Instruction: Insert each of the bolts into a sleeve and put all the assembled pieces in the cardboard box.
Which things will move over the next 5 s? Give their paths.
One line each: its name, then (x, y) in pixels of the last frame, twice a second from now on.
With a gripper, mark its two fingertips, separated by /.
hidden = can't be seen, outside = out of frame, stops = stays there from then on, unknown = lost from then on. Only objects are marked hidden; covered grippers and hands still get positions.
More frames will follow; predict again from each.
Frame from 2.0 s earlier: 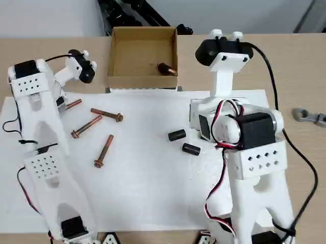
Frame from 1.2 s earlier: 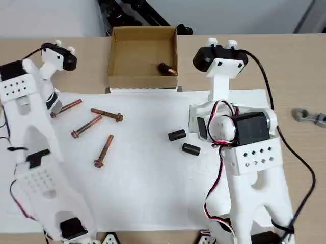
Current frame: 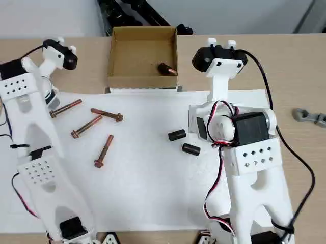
copper bolt: (66, 108) (66, 107) (65, 106) (66, 106) (67, 108) (67, 109) (67, 109) (68, 109) (64, 99) (61, 120) (59, 149)
left gripper: (49, 98)/(55, 108) (52, 100)/(59, 114) (55, 103)/(63, 119) (56, 102)/(63, 118) (53, 98)/(59, 108) (56, 102)/(62, 113) (58, 106)/(65, 118) (60, 109)/(65, 116) (57, 100)/(61, 106) (50, 121)/(53, 128) (48, 147)/(50, 155)

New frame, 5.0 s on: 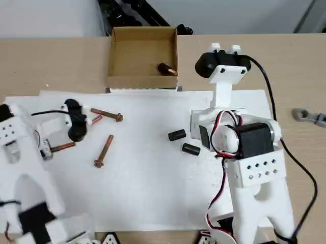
copper bolt: (59, 149) (58, 145) (61, 150) (61, 150) (61, 150) (61, 150) (61, 150) (61, 149) (59, 149) (55, 153) (48, 151)
copper bolt: (87, 127) (87, 127) (87, 127) (87, 127) (87, 127) (87, 127) (87, 127) (86, 127) (85, 127) (82, 130) (78, 129)
brass-toned bolt: (107, 114) (107, 114) (107, 114) (107, 114) (107, 114) (107, 114) (107, 114) (107, 114) (105, 115) (102, 117) (98, 118)
copper bolt: (104, 151) (104, 151) (104, 151) (104, 151) (104, 151) (104, 151) (104, 151) (103, 151) (102, 151) (101, 154) (99, 157)
black sleeve: (177, 135) (177, 135) (177, 135) (177, 135) (177, 135) (177, 135) (177, 135) (176, 136) (175, 137) (173, 137) (168, 140)
white paper sheet: (117, 152) (117, 152) (117, 152) (117, 152) (117, 152) (117, 152) (117, 152) (116, 152) (113, 151) (112, 152) (109, 153)
left gripper: (48, 147)/(50, 155) (48, 145)/(51, 151) (51, 148)/(53, 156) (47, 148)/(58, 149) (43, 148)/(62, 142) (45, 156)/(58, 141) (48, 161)/(57, 141) (52, 161)/(58, 143) (51, 153)/(55, 146) (48, 154)/(53, 148) (40, 147)/(50, 142)

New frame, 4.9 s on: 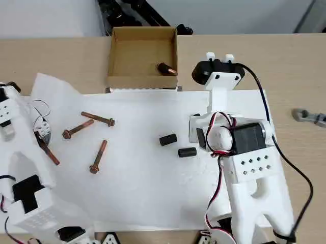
copper bolt: (47, 149) (51, 156) (51, 156) (51, 156) (52, 156) (52, 156) (52, 158) (51, 165) (52, 169) (52, 169) (56, 167)
copper bolt: (78, 129) (79, 131) (79, 131) (79, 131) (79, 131) (79, 131) (78, 132) (73, 137) (74, 137) (75, 137) (72, 138)
brass-toned bolt: (98, 118) (98, 118) (98, 118) (98, 118) (98, 118) (98, 118) (97, 119) (91, 122) (91, 121) (91, 121) (88, 123)
copper bolt: (99, 157) (98, 157) (98, 157) (98, 157) (98, 157) (98, 157) (98, 157) (96, 161) (96, 161) (96, 161) (93, 162)
black sleeve: (168, 140) (168, 140) (168, 140) (168, 140) (168, 140) (168, 140) (167, 139) (163, 135) (163, 135) (163, 135) (160, 136)
white paper sheet: (110, 152) (108, 155) (108, 155) (108, 155) (108, 155) (108, 155) (107, 155) (104, 157) (104, 157) (104, 157) (101, 158)
left gripper: (41, 146)/(47, 142) (39, 149)/(60, 141) (41, 152)/(61, 143) (43, 154)/(62, 144) (44, 156)/(62, 145) (45, 155)/(59, 146) (44, 156)/(57, 148) (43, 161)/(54, 155) (44, 165)/(64, 155) (46, 167)/(66, 158) (50, 164)/(58, 159)

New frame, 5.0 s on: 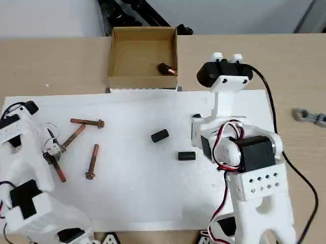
copper bolt: (56, 167) (50, 159) (29, 133) (28, 139) (27, 145) (26, 150) (25, 150) (25, 149) (24, 147) (23, 142) (20, 132)
left gripper: (50, 164)/(58, 159) (44, 155)/(51, 151) (21, 126)/(29, 122) (22, 135)/(30, 131) (22, 144)/(32, 141) (22, 151)/(33, 148) (21, 150)/(33, 148) (21, 150)/(32, 147) (20, 147)/(32, 144) (18, 142)/(30, 138) (15, 130)/(26, 127)
right gripper: (194, 126)/(201, 125) (194, 126)/(201, 125) (179, 132)/(186, 131) (169, 132)/(180, 133) (159, 133)/(174, 135) (151, 134)/(170, 138) (151, 134)/(170, 139) (151, 134)/(171, 141) (153, 135)/(171, 142) (156, 136)/(170, 142) (156, 125)/(169, 128)

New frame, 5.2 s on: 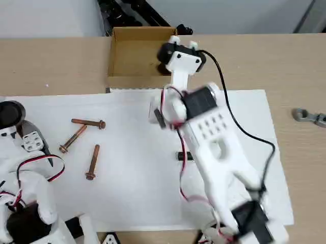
copper bolt: (18, 128) (31, 101) (71, 95) (111, 89) (144, 102) (148, 100) (149, 101) (150, 107) (152, 113) (154, 118) (157, 131)
black sleeve: hidden (171, 106) (169, 118) (167, 131) (165, 130) (157, 136) (157, 136) hidden hidden hidden (158, 129)
left gripper: (13, 124)/(24, 121) (27, 103)/(39, 101) (65, 95)/(78, 95) (104, 87)/(118, 88) (138, 98)/(152, 100) (142, 97)/(156, 99) (143, 98)/(157, 100) (145, 104)/(158, 106) (146, 109)/(160, 112) (142, 112)/(162, 117) (125, 112)/(148, 119)
right gripper: (155, 117)/(168, 118) (164, 112)/(178, 109) (162, 122)/(175, 118) (161, 132)/(172, 127) (159, 131)/(171, 125) (151, 134)/(161, 127) (151, 135)/(161, 127) (151, 135)/(161, 127) (151, 135)/(162, 128) (152, 136)/(162, 128) (151, 128)/(163, 120)

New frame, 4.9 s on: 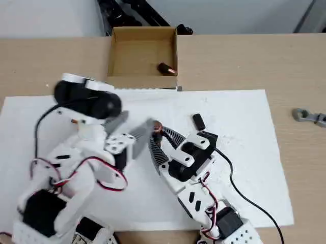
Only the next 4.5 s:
copper bolt: (157, 131) hidden hidden hidden hidden hidden (117, 58) stops
black sleeve: (157, 137) (160, 97) (162, 56) (163, 45) (157, 51) (140, 52) (124, 52) (117, 52) stops
left gripper: (127, 111)/(152, 119) (116, 114)/(133, 119) (105, 117)/(114, 120) (86, 120)/(92, 121) (71, 122)/(79, 123) (70, 124)/(81, 124) (69, 125)/(84, 125) (72, 121)/(87, 130) (72, 120)/(76, 138) (73, 119)/(76, 136)
right gripper: (151, 136)/(162, 128) (153, 97)/(165, 91) (155, 58)/(167, 54) (157, 49)/(169, 46) (160, 56)/(172, 54) (165, 60)/(177, 58) (170, 63)/(182, 62) (178, 81)/(188, 80) (182, 89)/(192, 88) (184, 92)/(193, 91)

